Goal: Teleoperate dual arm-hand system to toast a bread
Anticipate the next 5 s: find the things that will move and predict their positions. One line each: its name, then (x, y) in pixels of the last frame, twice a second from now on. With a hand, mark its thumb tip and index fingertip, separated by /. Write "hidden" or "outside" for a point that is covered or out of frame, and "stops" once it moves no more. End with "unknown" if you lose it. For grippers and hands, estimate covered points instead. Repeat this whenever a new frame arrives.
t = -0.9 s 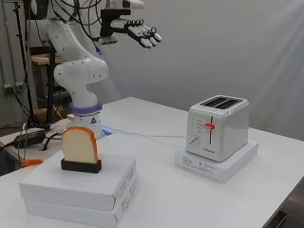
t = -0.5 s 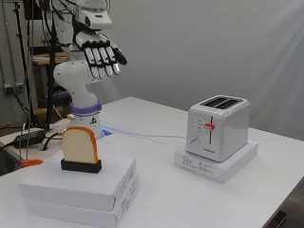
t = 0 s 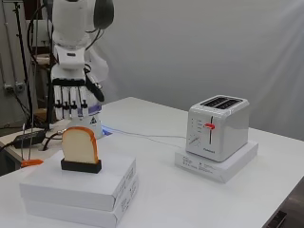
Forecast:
slice of bread: (80, 147) (80, 147) (114, 119) (148, 91) (182, 63) (197, 69) (211, 75) (223, 81) (222, 87) (221, 84) (230, 85)
five-fingered robot hand: (102, 100)/(86, 116) (99, 117)/(84, 137) (123, 94)/(117, 107) (146, 70)/(150, 76) (169, 47)/(183, 46) (185, 56)/(199, 56) (202, 66)/(215, 66) (214, 73)/(227, 74) (212, 74)/(224, 76) (215, 71)/(226, 72) (225, 72)/(234, 73)

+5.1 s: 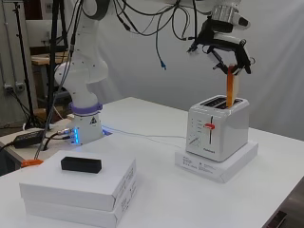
slice of bread: (232, 86) (233, 89) (231, 85) (214, 89) (218, 96) (222, 102) (225, 107) (225, 107) (225, 107) (226, 106) (225, 116)
red toaster lever: (209, 126) (209, 126) (209, 126) (209, 126) (209, 126) (209, 126) (209, 126) hidden hidden hidden (208, 142)
five-fingered robot hand: (228, 73)/(236, 73) (225, 74)/(232, 76) (219, 71)/(227, 73) (205, 76)/(211, 77) (216, 75)/(225, 77) (227, 73)/(239, 77) (234, 78)/(247, 83) (224, 106)/(236, 115) (213, 121)/(223, 136) (209, 125)/(218, 144) (207, 137)/(211, 161)

